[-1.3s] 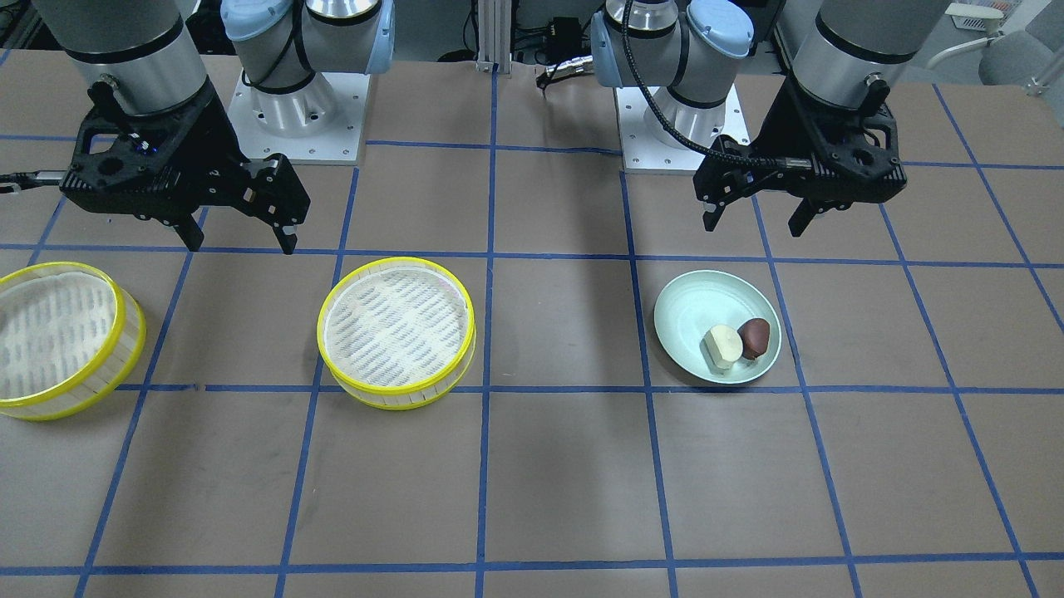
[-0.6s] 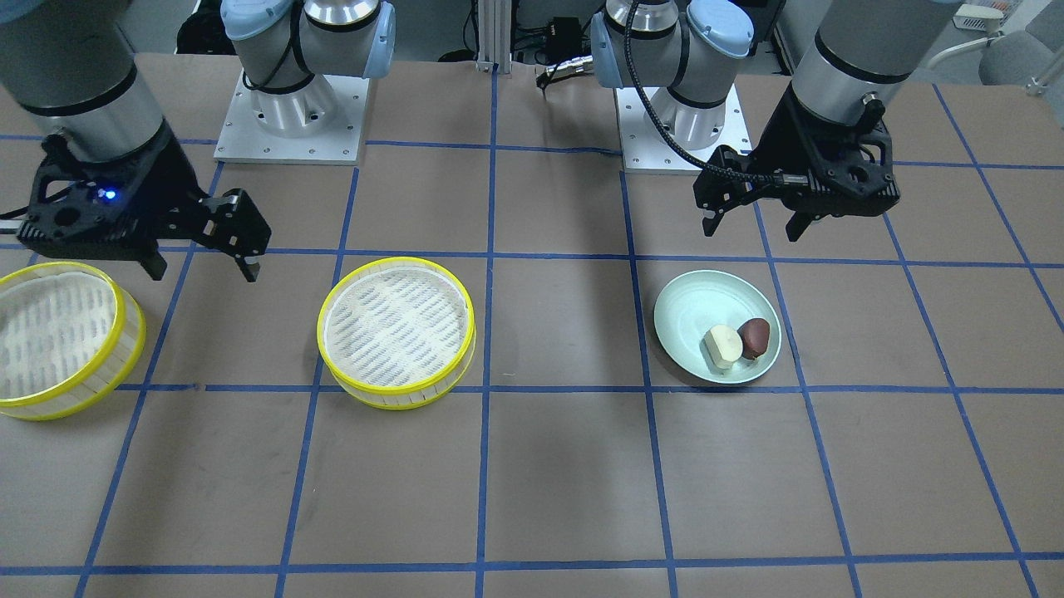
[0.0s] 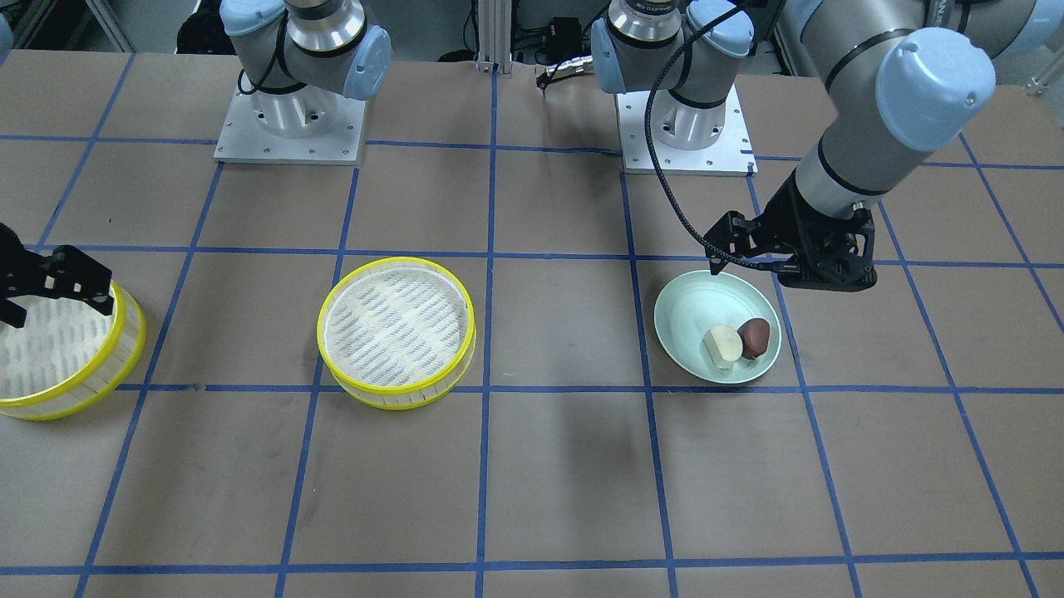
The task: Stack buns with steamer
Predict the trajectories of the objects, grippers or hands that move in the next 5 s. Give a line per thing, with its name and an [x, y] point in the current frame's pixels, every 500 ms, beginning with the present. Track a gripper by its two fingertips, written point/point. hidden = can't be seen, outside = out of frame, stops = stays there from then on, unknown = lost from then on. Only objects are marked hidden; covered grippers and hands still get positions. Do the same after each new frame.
yellow-rimmed steamer tray: [58, 339] [59, 344] [60, 349] [61, 354] [71, 334] [105, 328] [143, 325] [180, 322] [192, 313] [194, 314] [206, 316]
white bun: [723, 346] [723, 346] [723, 346] [723, 346] [725, 351] [672, 341] [608, 328] [543, 316] [455, 319] [429, 319] [414, 319]
robot's left gripper: [780, 274]/[714, 269] [752, 300]/[694, 296] [746, 322]/[691, 319] [731, 331]/[703, 330] [721, 332]/[720, 332] [733, 331]/[733, 331] [681, 318]/[680, 318] [550, 297]/[549, 297] [459, 294]/[459, 294] [446, 290]/[445, 290] [467, 293]/[433, 285]
robot's right gripper: [109, 309]/[28, 320] [1, 334]/outside outside outside outside [39, 335]/[31, 337] [70, 328]/[62, 329] [94, 329]/[86, 330] [107, 319]/[100, 320] stops

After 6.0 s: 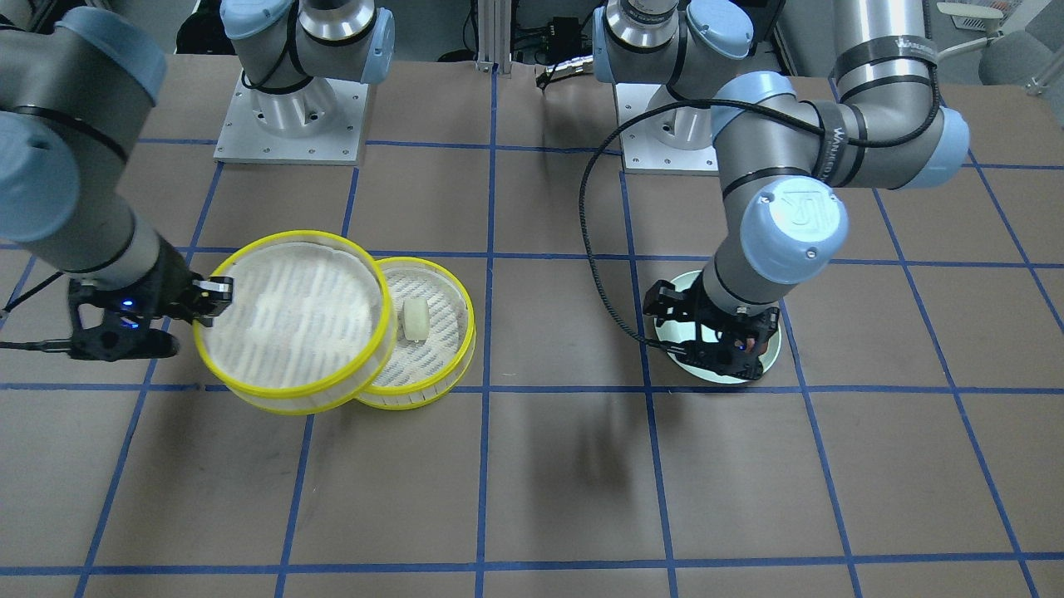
yellow-rimmed steamer tray: [296, 322] [337, 316] [378, 310] [389, 310] stops
brown bun: hidden hidden [753, 337] [750, 340] [740, 339] [728, 336] [700, 323] [614, 305] [528, 287] [450, 273] [439, 292]
robot's left gripper: [723, 337]/[660, 321] [795, 335]/[740, 309] [776, 342]/[728, 316] [767, 347]/[724, 323] [750, 342]/[739, 336] [732, 339]/[725, 337] [711, 321]/[706, 319] [599, 281]/[594, 280] [482, 260]/[477, 259] [455, 266]/[450, 265] [447, 270]/[442, 269]
robot's right gripper: [209, 318]/[202, 319] [302, 308]/[295, 309] [310, 309]/[304, 310] [312, 314]/[306, 314] [312, 313]/[306, 313] [315, 310]/[307, 311] [330, 307]/[289, 308] [314, 232]/[233, 231] [288, 140]/[197, 139] [270, 103]/[180, 99] [248, 125]/[150, 119]

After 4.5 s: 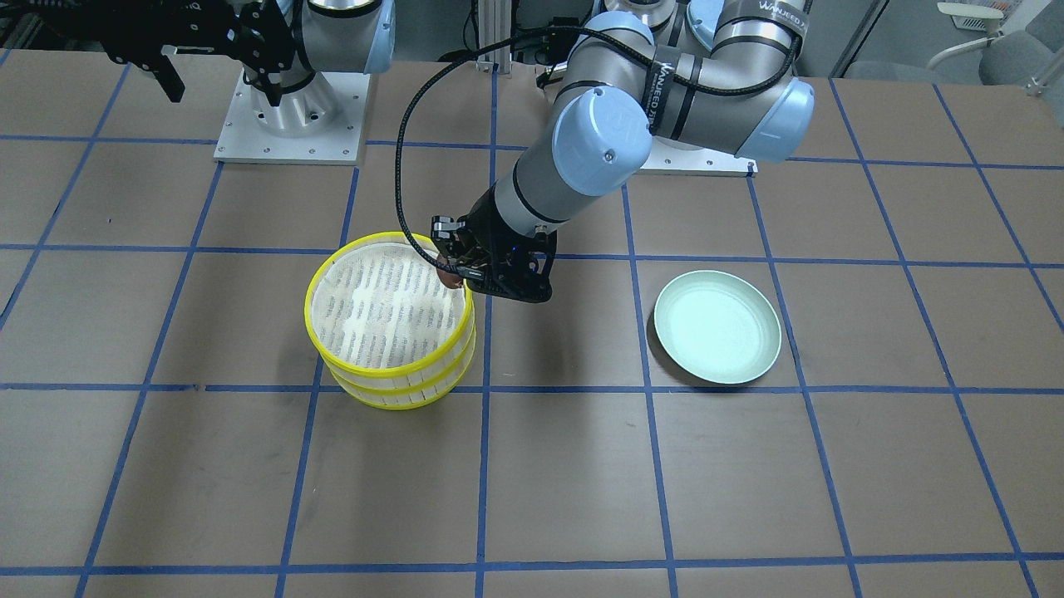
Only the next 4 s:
brown bun: [450, 271] [440, 290] [430, 309] [420, 328] [380, 320] stops
robot's left gripper: [457, 265]/[452, 264] [447, 268]/[442, 267] [439, 293]/[434, 292] [458, 310]/[418, 311] [504, 322]/[443, 328] [623, 313]/[552, 317] [754, 258]/[673, 259] [782, 199]/[701, 201] [782, 190]/[702, 192]
robot's right gripper: [273, 103]/[183, 100] [248, 124]/[150, 118] [257, 154]/[162, 150] [258, 169]/[164, 164] [259, 170]/[165, 166] [261, 170]/[168, 166] [261, 169]/[167, 165] [258, 178]/[164, 175] [252, 195]/[155, 191]

